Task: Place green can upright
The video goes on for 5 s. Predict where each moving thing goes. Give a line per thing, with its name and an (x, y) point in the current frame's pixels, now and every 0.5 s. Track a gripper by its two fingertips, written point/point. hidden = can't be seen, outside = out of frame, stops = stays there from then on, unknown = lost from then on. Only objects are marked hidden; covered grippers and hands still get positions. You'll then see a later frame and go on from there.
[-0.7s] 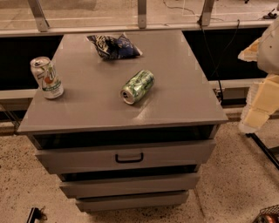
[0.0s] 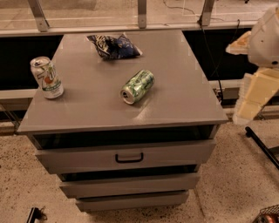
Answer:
green can: (138, 87) (138, 87) (138, 87) (138, 87) (138, 87) (140, 88) (143, 82) (150, 71) (166, 61) (174, 55) (167, 56)
robot gripper: (227, 50)/(238, 122) (183, 33)/(210, 100) (155, 39)/(191, 96) (135, 57)/(176, 102) (116, 75)/(161, 108) (121, 90)/(150, 110) (125, 86)/(146, 101) (130, 73)/(150, 89) (146, 58)/(160, 75) (156, 47)/(163, 65) (150, 43)/(156, 62)

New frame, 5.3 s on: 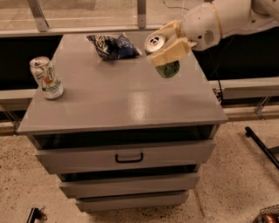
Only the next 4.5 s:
green can: (163, 56) (156, 61) (154, 63) (157, 66) (160, 73) (163, 80) (163, 86) (166, 92) stops
robot gripper: (146, 40)/(150, 61) (143, 45)/(143, 65) (142, 46)/(141, 65) (148, 46)/(145, 65) (152, 52)/(149, 69) (154, 60)/(151, 75) (156, 67)/(153, 81) (159, 71)/(156, 94) (167, 69)/(162, 102) (177, 62)/(174, 97)

